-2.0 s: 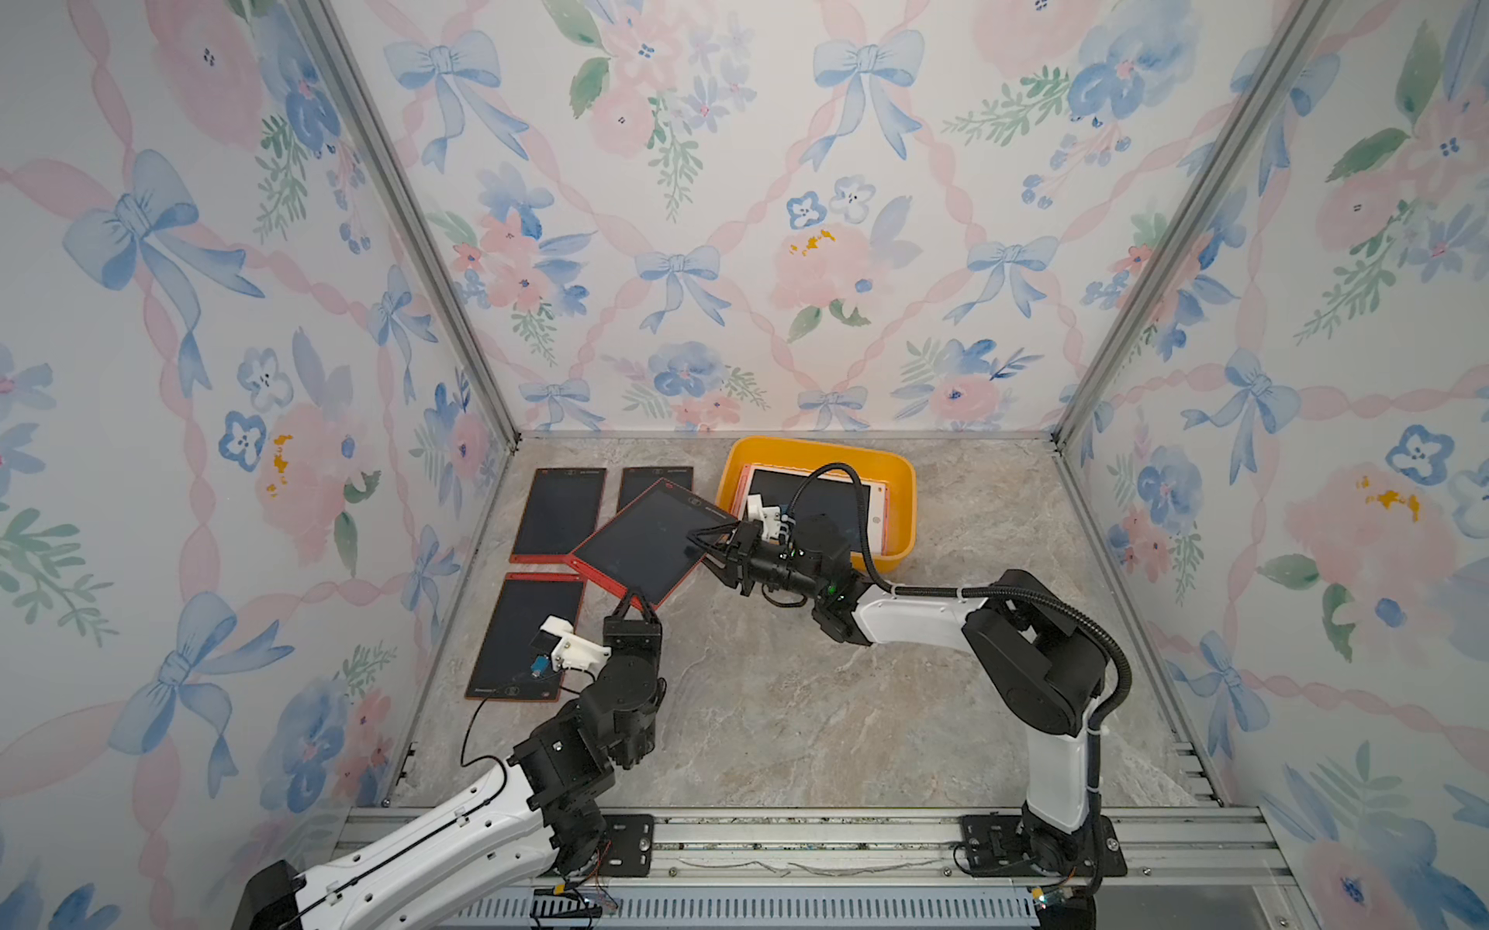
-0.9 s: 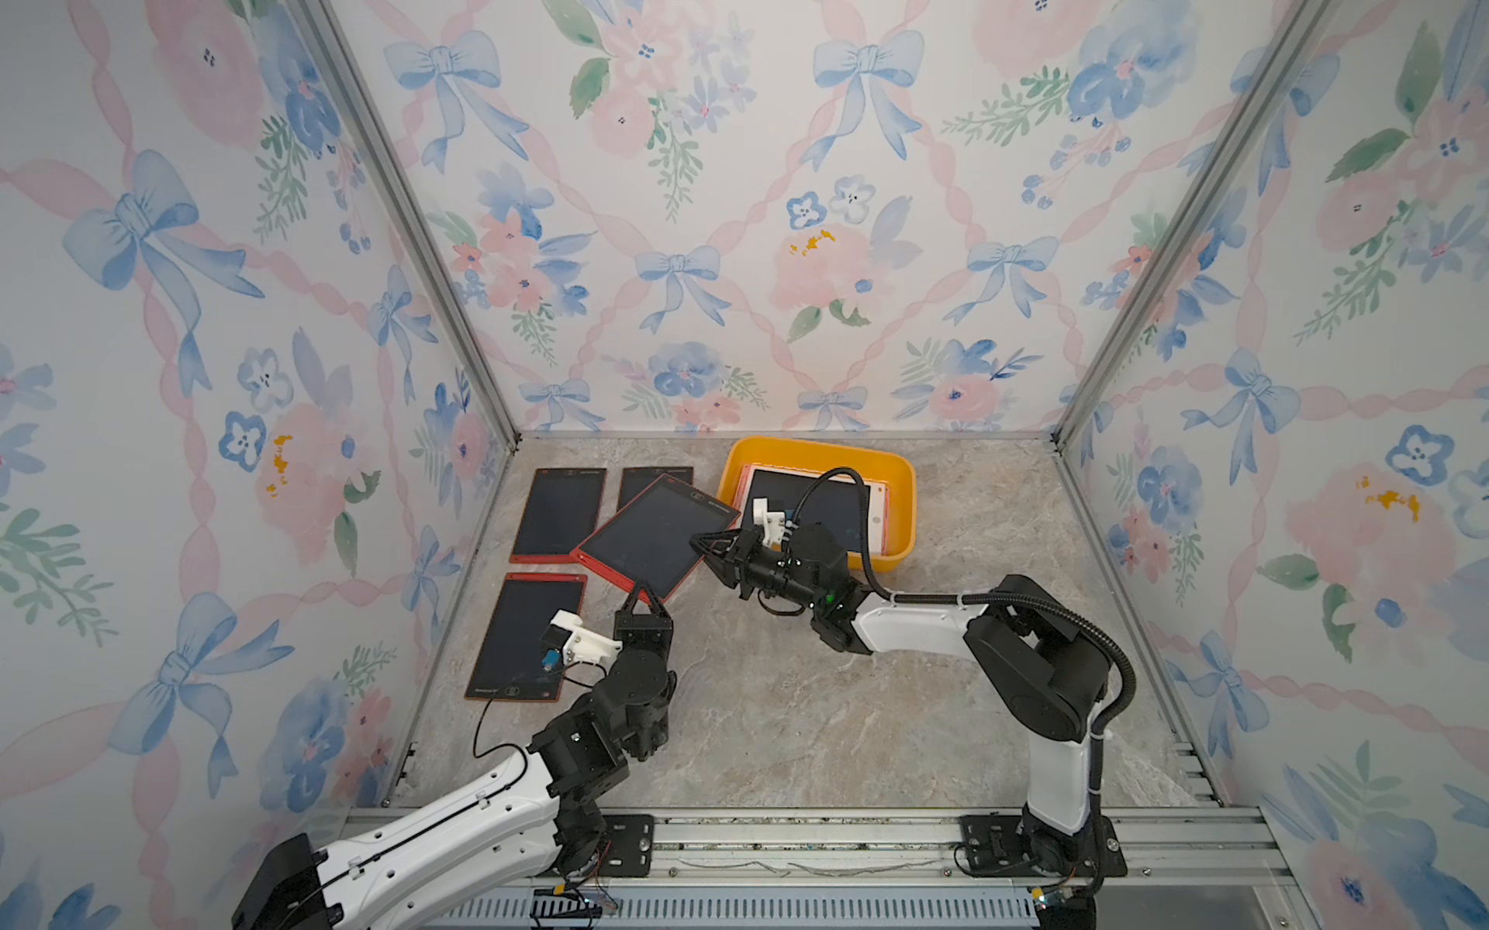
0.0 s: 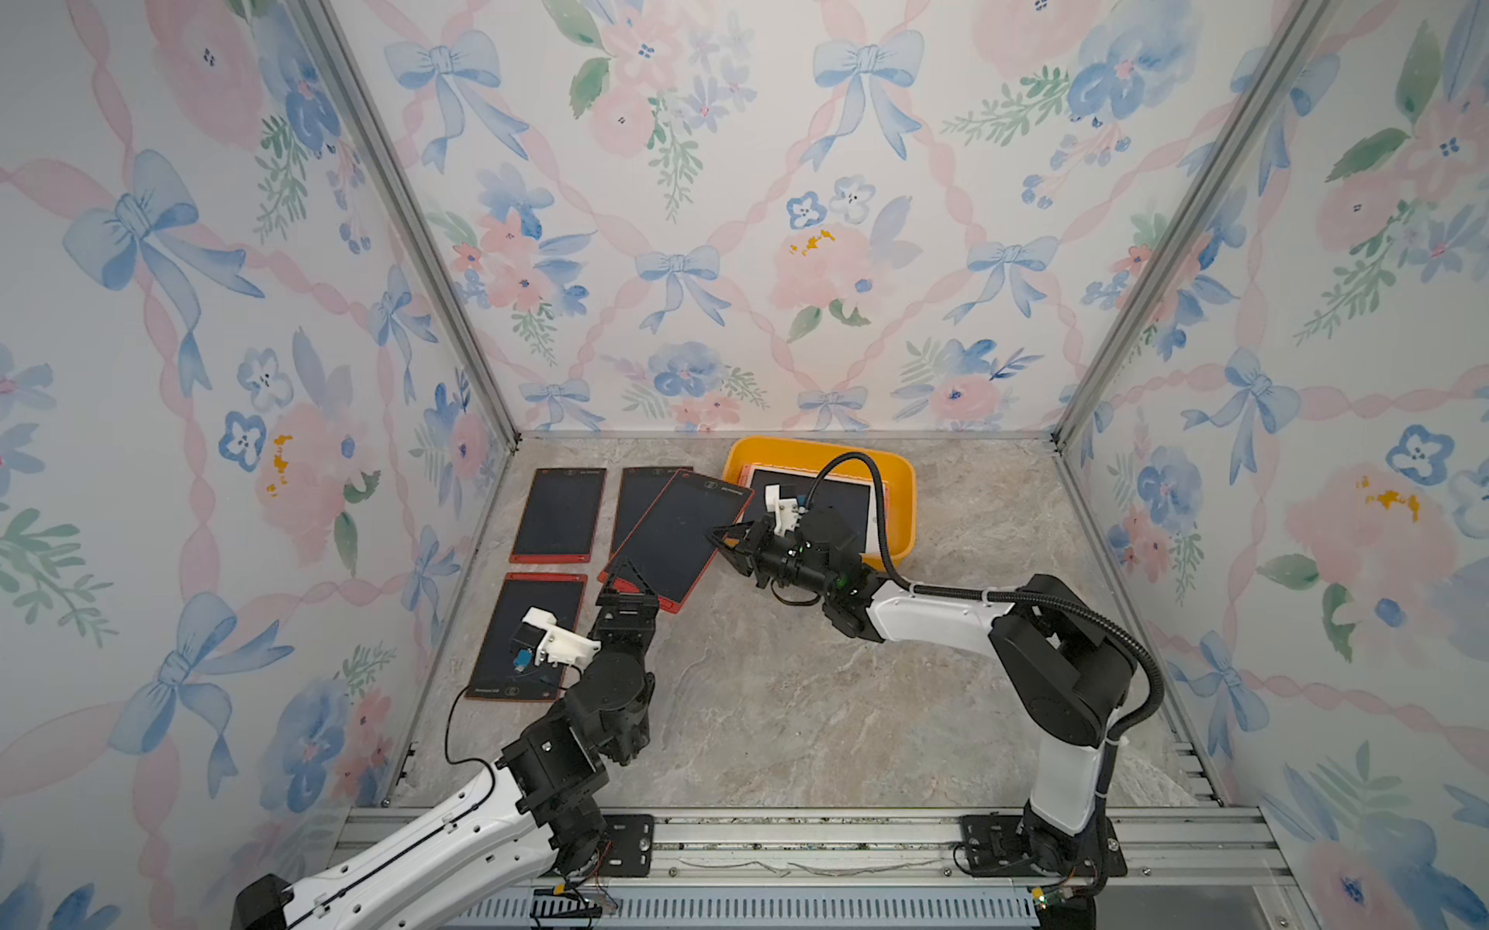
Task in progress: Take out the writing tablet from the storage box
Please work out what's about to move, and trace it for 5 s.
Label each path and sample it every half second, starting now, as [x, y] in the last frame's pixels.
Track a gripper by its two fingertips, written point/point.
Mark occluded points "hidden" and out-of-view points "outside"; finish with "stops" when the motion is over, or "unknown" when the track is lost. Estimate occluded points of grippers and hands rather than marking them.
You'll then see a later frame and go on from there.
red-framed writing tablet: [672, 537] [663, 577] [647, 623] [627, 627] [624, 628] [625, 629] [630, 634] stops
robot's left gripper: [610, 601]/[625, 558] [531, 509]/[581, 465] [507, 512]/[559, 470] [512, 529]/[560, 487] [512, 534]/[558, 491] [511, 538]/[557, 495] [510, 539]/[556, 496] [511, 543]/[556, 500] [512, 545]/[557, 502] [548, 497]/[598, 463] [670, 482]/[724, 472]
robot's right gripper: [708, 530]/[708, 532] [687, 564]/[688, 565] [669, 606]/[671, 607] [650, 609]/[651, 611] [648, 611]/[649, 612] [649, 612]/[652, 615] [651, 615]/[663, 624] [658, 620]/[672, 628] [667, 620]/[681, 628] [681, 559]/[702, 566] [811, 470]/[859, 483]

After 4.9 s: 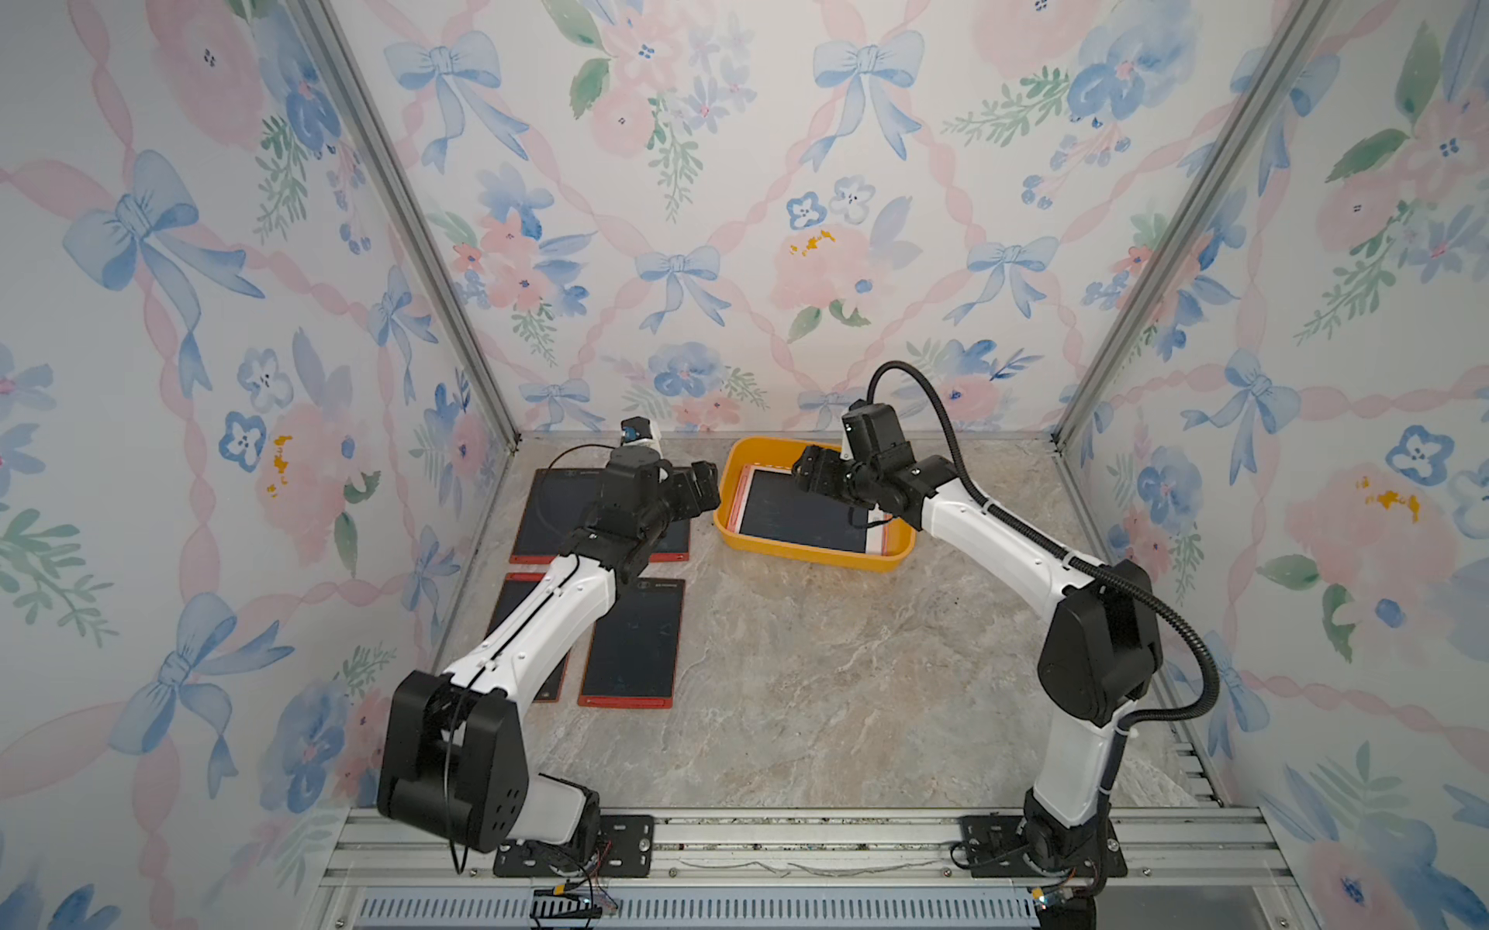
yellow storage box: [814, 502] [814, 502] [818, 505] [821, 509] [836, 519] [857, 532] [870, 539] [870, 539] [870, 539] [863, 539] [856, 538]
pink and white writing tablet: [810, 511] [810, 511] [813, 514] [817, 517] [831, 527] [851, 542] [863, 551] [863, 551] [863, 551] [856, 551] [849, 549]
robot's left gripper: [660, 482]/[714, 470] [702, 490]/[752, 484] [724, 491]/[773, 489] [748, 508]/[797, 510] [777, 539]/[827, 542] [792, 536]/[844, 540] [782, 527]/[833, 532] [804, 526]/[854, 530] [796, 527]/[846, 532] [775, 529]/[826, 535] [800, 528]/[851, 532]
robot's right gripper: [793, 469]/[837, 482] [867, 510]/[919, 523] [899, 523]/[951, 539] [904, 543]/[955, 558] [939, 568]/[991, 586] [972, 585]/[1024, 606] [950, 575]/[997, 596] [931, 565]/[976, 586] [927, 555]/[973, 576] [930, 551]/[980, 570] [902, 550]/[949, 567]

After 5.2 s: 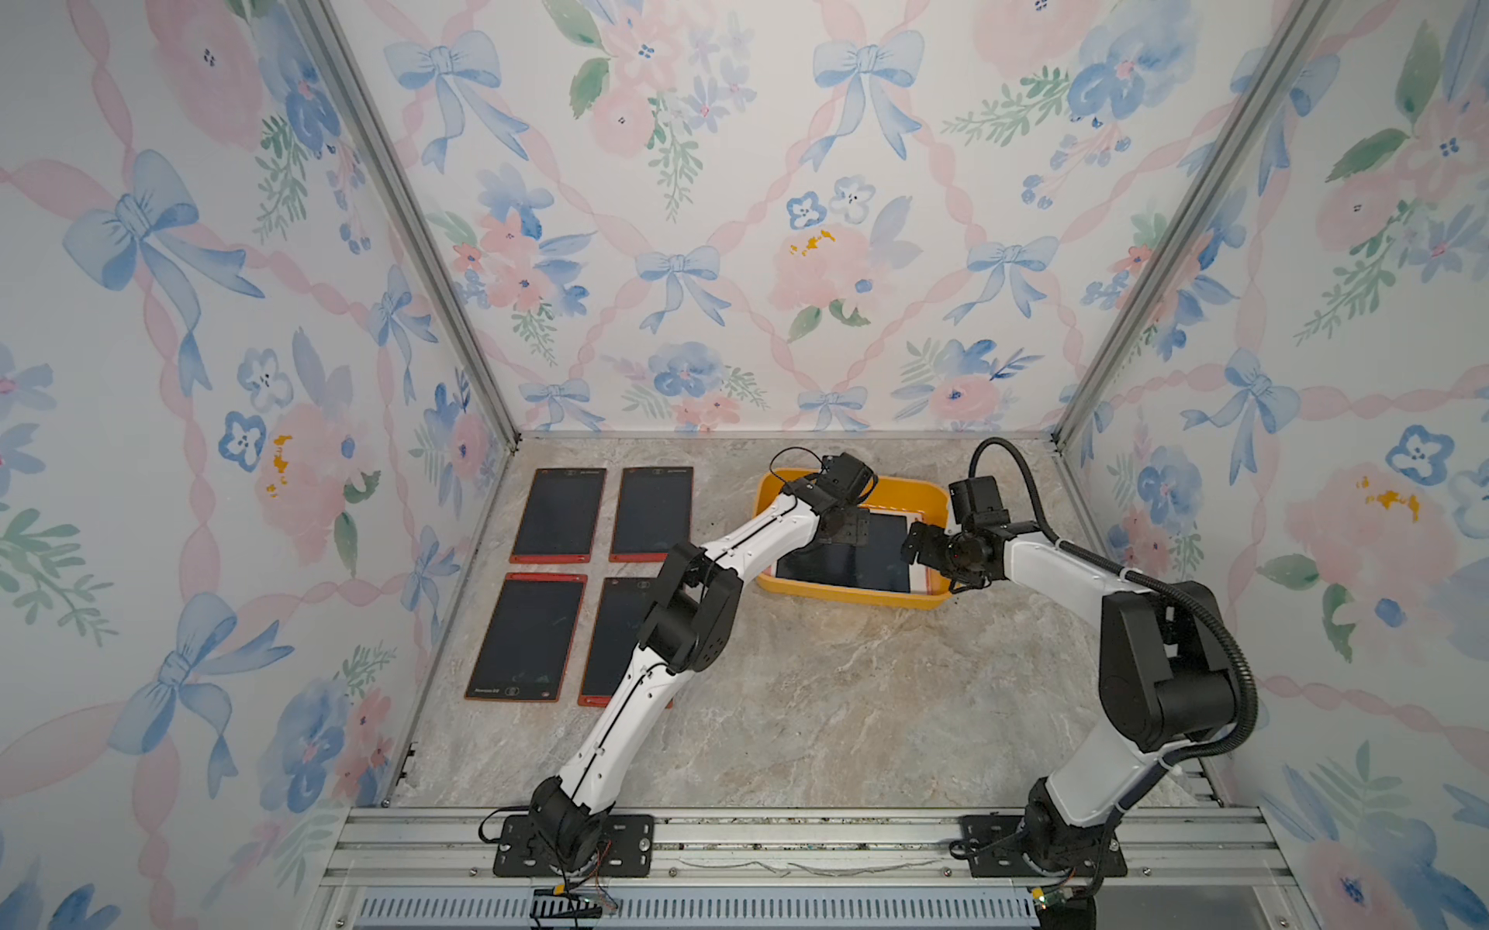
robot's left gripper: [806, 528]/[857, 532] [788, 516]/[838, 517] [770, 501]/[821, 501] [766, 508]/[815, 509] [765, 515]/[813, 510] [771, 513]/[819, 506] [781, 512]/[829, 504] [791, 508]/[835, 501] [804, 501]/[844, 492] [816, 492]/[854, 483] [835, 485]/[867, 476]
robot's right gripper: [902, 549]/[948, 567] [914, 538]/[962, 553] [923, 532]/[974, 540] [924, 538]/[974, 541] [925, 539]/[976, 542] [920, 538]/[970, 542] [900, 539]/[946, 552] [902, 538]/[949, 557] [919, 524]/[963, 553] [930, 522]/[967, 557] [928, 506]/[959, 544]

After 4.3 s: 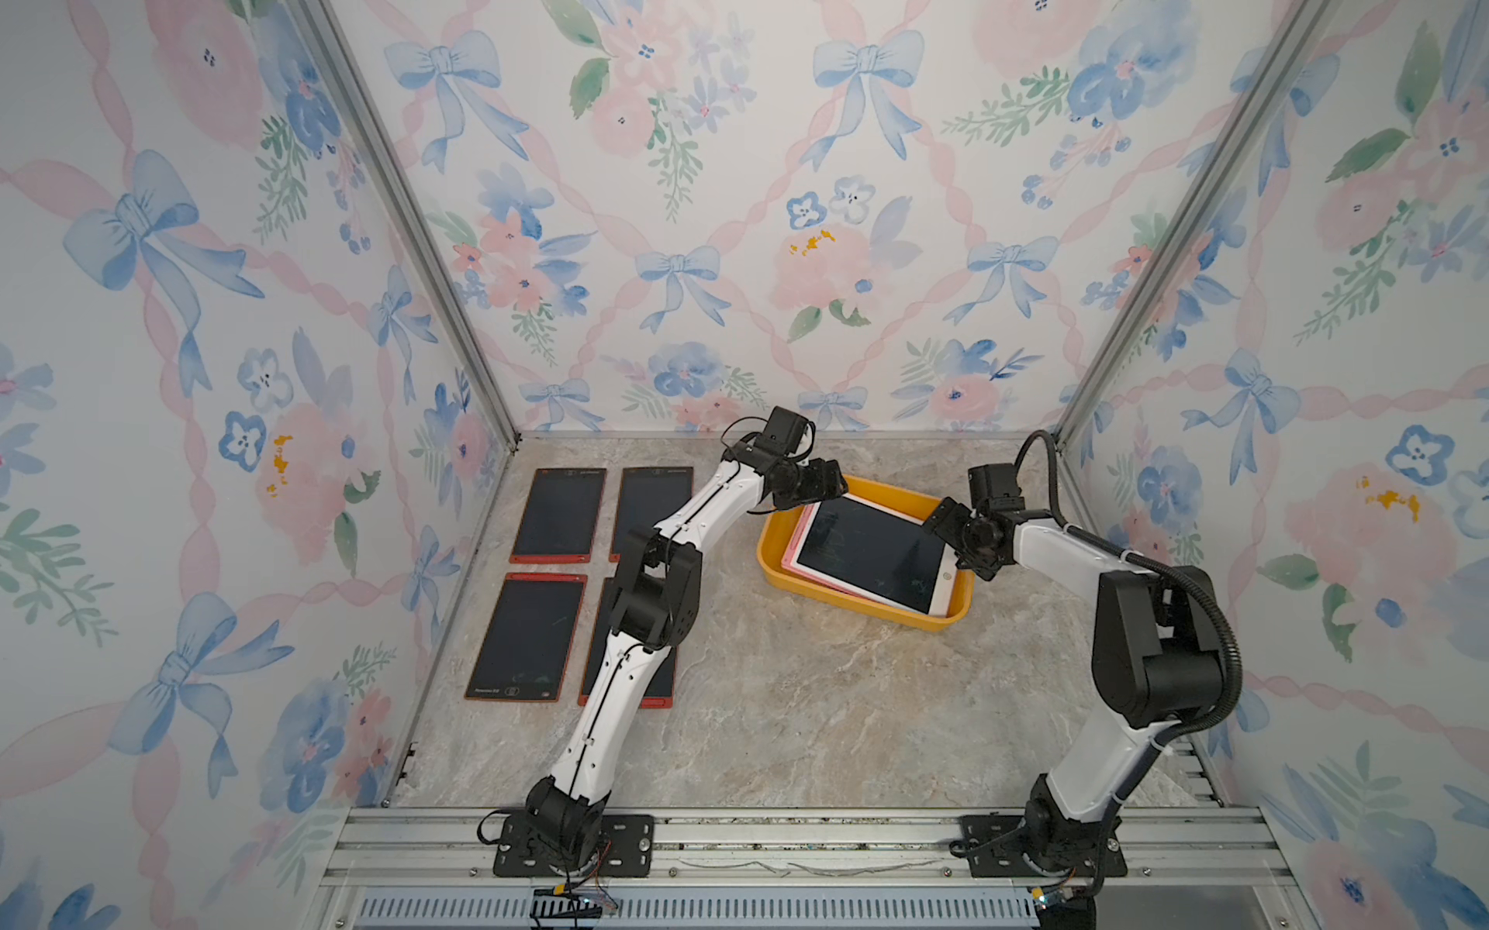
robot's left gripper: [812, 498]/[850, 489] [826, 480]/[860, 470] [831, 490]/[865, 481] [825, 476]/[862, 469] [852, 469]/[886, 465] [860, 459]/[894, 460] [829, 487]/[867, 489] [792, 511]/[843, 517] [775, 527]/[826, 530] stops
robot's right gripper: [928, 524]/[968, 557] [931, 515]/[965, 552] [927, 503]/[957, 541] [928, 497]/[961, 535] [926, 472]/[961, 507] [905, 418]/[946, 444] [889, 450]/[935, 472] [902, 518]/[952, 537] [909, 531]/[960, 551] stops

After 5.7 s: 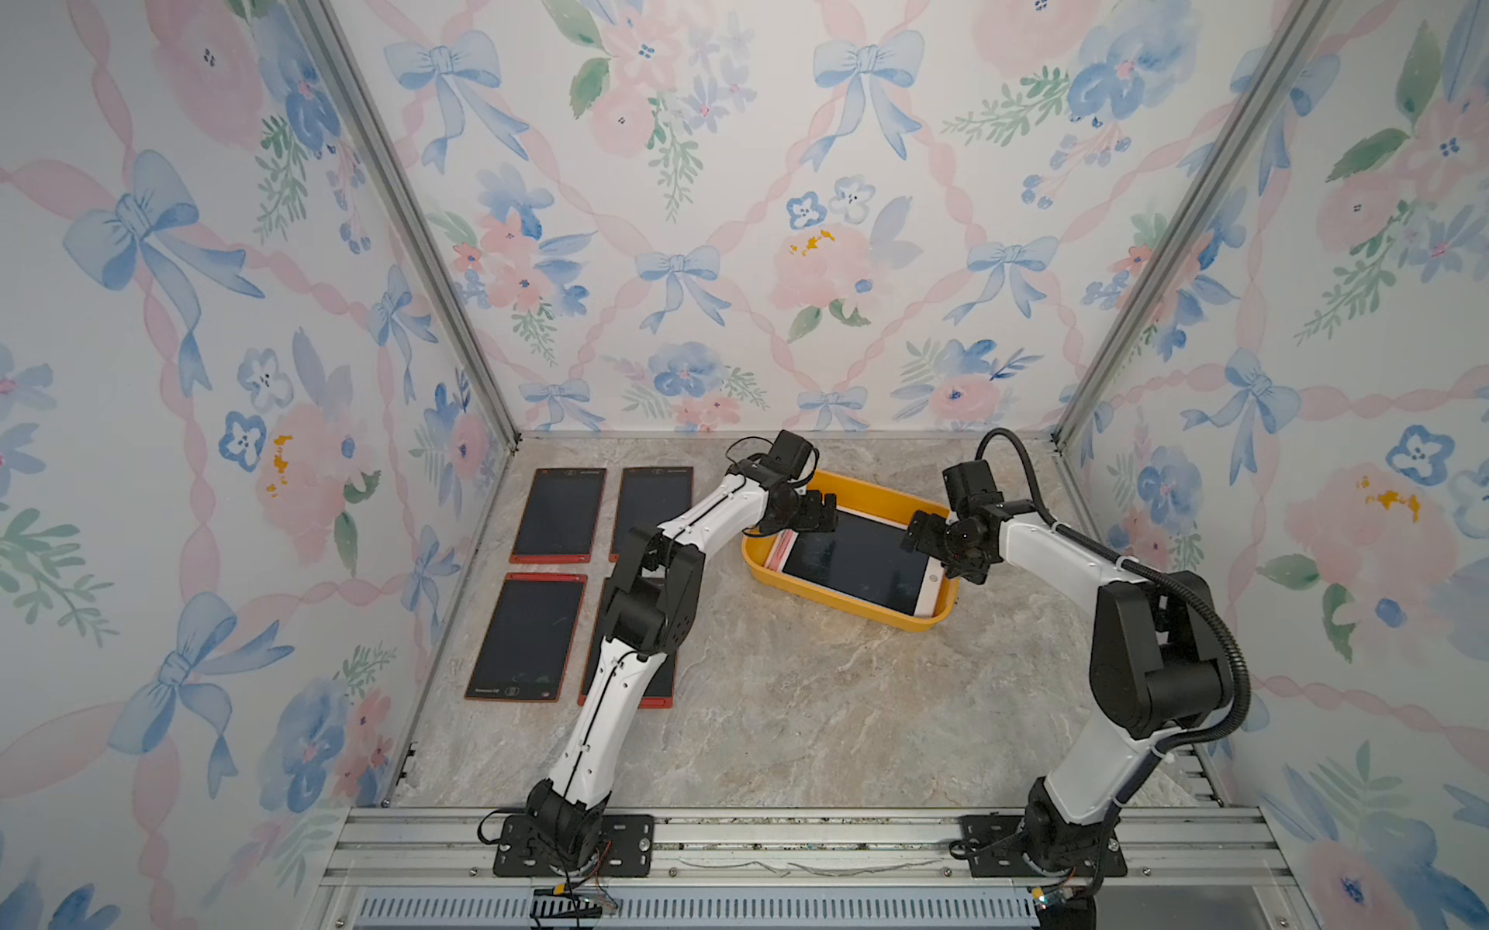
pink and white writing tablet: [854, 558] [859, 558] [866, 555] [878, 550] [886, 528] [884, 523] [878, 523] [875, 525] [875, 524] [873, 515] [850, 486]
robot's left gripper: [791, 526]/[838, 524] [800, 520]/[841, 517] [807, 514]/[841, 510] [824, 513]/[849, 509] [856, 509]/[876, 505] [850, 506]/[872, 501] [843, 498]/[871, 493] [845, 500]/[871, 495] [834, 496]/[837, 495] [831, 493]/[834, 493] [808, 461]/[811, 460]
robot's right gripper: [905, 543]/[954, 566] [906, 547]/[953, 573] [911, 548]/[957, 576] [927, 541]/[970, 574] [932, 521]/[970, 557] [934, 516]/[972, 552] stops

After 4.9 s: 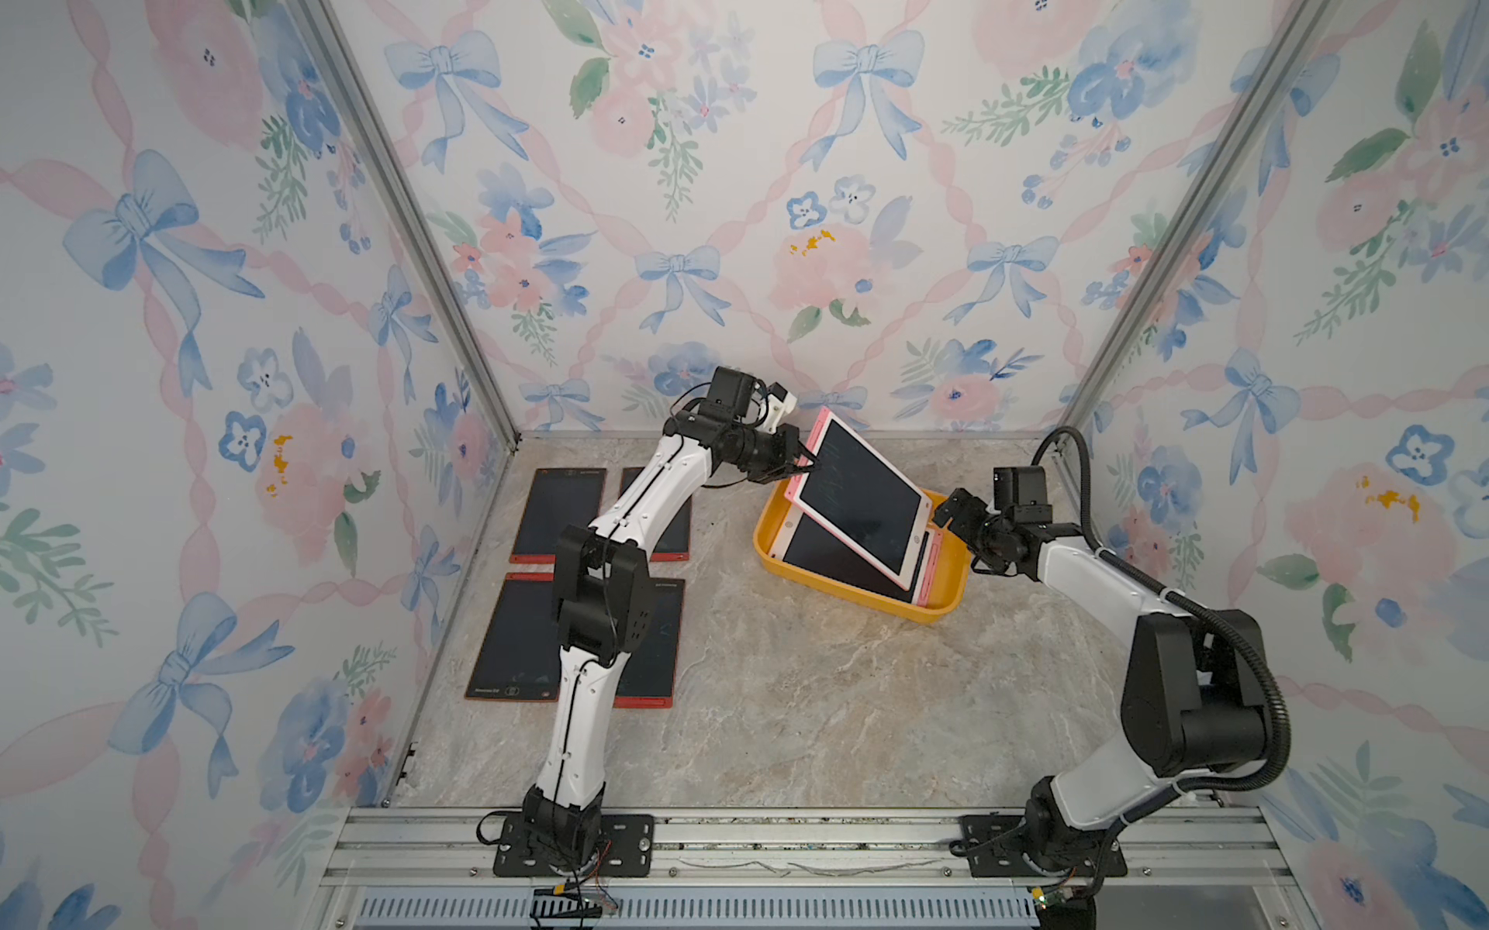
yellow storage box: [863, 544] [865, 538] [866, 534] [867, 531] [885, 529] [925, 521] [952, 524] [957, 528] [963, 532] stops
pink and white writing tablet: [861, 498] [819, 454] [773, 427] [721, 426] [702, 436] [719, 464] [753, 489] [772, 507] [781, 515] stops
white writing tablet with pink end: [856, 553] [858, 548] [859, 543] [860, 540] [878, 538] [918, 530] [943, 535] [946, 538] [952, 543] stops
robot's left gripper: [817, 466]/[819, 465] [778, 428]/[780, 426] [716, 411]/[718, 410] [666, 410]/[668, 408] [640, 422]/[642, 420] [663, 445]/[665, 443] [713, 479]/[715, 477] [726, 500]/[727, 499] [722, 511]/[726, 509] [719, 514]/[727, 509] [701, 529]/[722, 516]
robot's right gripper: [940, 510]/[979, 543] [936, 524]/[979, 556] [939, 542]/[971, 560] [958, 566]/[961, 568] [980, 569]/[984, 570] [1023, 545]/[1028, 545] [1046, 552]/[1050, 552] [1048, 557]/[1052, 557] [1054, 564]/[1058, 564] [1068, 574]/[1073, 575] [1068, 575]/[1073, 575]

